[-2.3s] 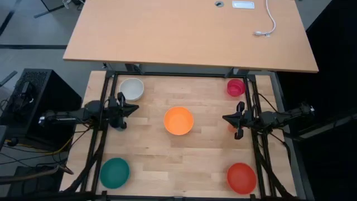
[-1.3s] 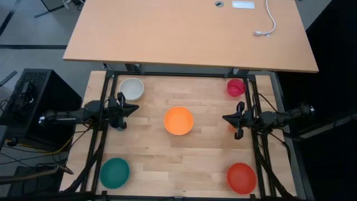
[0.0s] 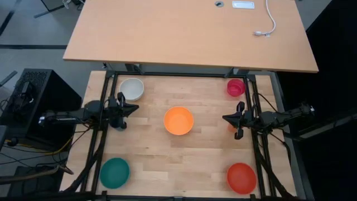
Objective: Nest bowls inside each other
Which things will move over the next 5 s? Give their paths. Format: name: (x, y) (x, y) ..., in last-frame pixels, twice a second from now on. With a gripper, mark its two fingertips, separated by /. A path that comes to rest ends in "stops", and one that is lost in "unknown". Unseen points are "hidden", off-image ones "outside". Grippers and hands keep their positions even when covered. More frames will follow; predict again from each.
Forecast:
robot's right gripper: (223, 116)/(223, 116) (223, 116)/(223, 116) (223, 116)/(223, 116) (222, 126)/(222, 126) (225, 123)/(225, 123) (232, 142)/(232, 142) (239, 155)/(239, 155) (238, 157)/(238, 157) (234, 158)/(233, 157) (236, 162)/(234, 155) (238, 164)/(236, 158)

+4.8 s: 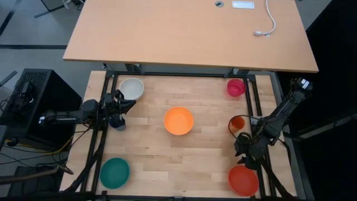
red bowl: (243, 180) (244, 186) (244, 186) (244, 185) (235, 178) (216, 163) (188, 127) (179, 115) (181, 115) (180, 117) (180, 118)
robot's left gripper: (136, 102)/(136, 102) (136, 102)/(136, 102) (136, 102)/(136, 102) (136, 102)/(136, 102) (136, 102)/(136, 102) (136, 102)/(136, 102) (136, 102)/(136, 102) (138, 104)/(138, 104) (139, 106)/(139, 106) (139, 106)/(139, 106) (139, 111)/(139, 112)
robot's right gripper: (238, 164)/(236, 157) (238, 166)/(236, 160) (241, 170)/(239, 164) (240, 171)/(239, 165) (238, 167)/(238, 167) (209, 147)/(209, 147) (189, 111)/(189, 111) (184, 104)/(184, 104) (185, 104)/(185, 104) (184, 106)/(185, 104) (180, 104)/(181, 100)

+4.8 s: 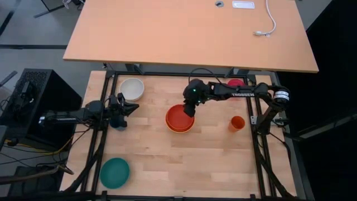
teal bowl: (115, 173) (115, 173) (115, 173) (115, 173) (115, 173) (115, 173) (115, 173) (115, 173) (116, 173) (124, 173) (145, 145)
robot's left gripper: (139, 106)/(139, 106) (137, 120)/(137, 120) (134, 120)/(134, 120) (137, 131)/(137, 131) (128, 150)/(128, 150) (123, 158)/(123, 159) (124, 156)/(122, 163) (123, 156)/(122, 166) (122, 162)/(122, 163) (131, 157)/(131, 157) (146, 129)/(146, 129)
robot's right gripper: (182, 106)/(183, 102) (180, 104)/(181, 101) (181, 104)/(181, 103) (182, 105)/(183, 103) (183, 106)/(183, 104) (182, 105)/(183, 103) (182, 106)/(182, 102) (182, 105)/(182, 103) (182, 105)/(182, 103) (186, 102)/(186, 101) (199, 95)/(199, 95)

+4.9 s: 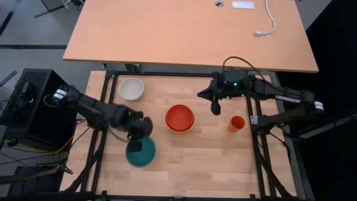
teal bowl: (141, 152) (161, 118) (168, 117) (175, 115) (178, 115) stops
robot's left gripper: (142, 138)/(142, 138) (159, 109)/(159, 109) (174, 104)/(174, 104) (176, 104)/(176, 104) (176, 105)/(176, 105) (177, 105)/(177, 105) (178, 101)/(178, 105) (175, 87)/(176, 92) (166, 87)/(168, 91) (140, 90)/(143, 94) (135, 93)/(140, 100)
robot's right gripper: (197, 96)/(197, 96) (200, 96)/(200, 95) (201, 97)/(201, 97) (201, 99)/(201, 98) (201, 99)/(201, 98) (201, 99)/(201, 97) (201, 100)/(201, 97) (202, 101)/(202, 99) (203, 103)/(203, 100) stops

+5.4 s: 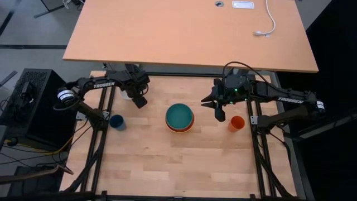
white bowl: (132, 89) (142, 93) (152, 97) (167, 107) (179, 113) (182, 116) (183, 115) (180, 113) (179, 116) stops
robot's left gripper: (137, 97)/(138, 99) (141, 99)/(141, 99) (156, 107)/(156, 107) (166, 121)/(166, 121) (175, 127)/(175, 127) (178, 130)/(178, 130) (179, 128)/(179, 128) (176, 126)/(176, 126) (177, 129)/(177, 129) (176, 126)/(176, 128) (175, 109)/(175, 114)
robot's right gripper: (202, 105)/(202, 102) (202, 100)/(203, 97) (219, 85)/(219, 83) (221, 91)/(221, 89) (221, 91)/(221, 90) (221, 92)/(222, 90) (221, 91)/(221, 90) (221, 92)/(221, 90) (220, 93)/(220, 91) (219, 93)/(219, 91) (226, 88)/(227, 86)

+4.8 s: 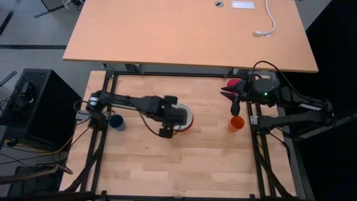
small pink bowl: (236, 88) (236, 88) (236, 88) (236, 88) (236, 88) (236, 88) (236, 87) (233, 87) (225, 87) (199, 97) (186, 109)
robot's left gripper: (174, 116)/(174, 120) (169, 106)/(169, 110) (160, 104)/(161, 107) (159, 105)/(160, 108) (159, 105)/(160, 109) (159, 105)/(160, 109) (159, 105)/(160, 109) (159, 105)/(160, 108) (158, 103)/(159, 106) (154, 100)/(155, 103) (151, 98)/(152, 100)
robot's right gripper: (220, 93)/(221, 90) (226, 90)/(227, 89) (232, 87)/(234, 86) (231, 87)/(235, 84) (231, 91)/(236, 88) (227, 93)/(232, 90) (226, 93)/(229, 91) (225, 92)/(225, 92) (219, 93)/(219, 93) (199, 105)/(199, 105) (187, 120)/(187, 120)

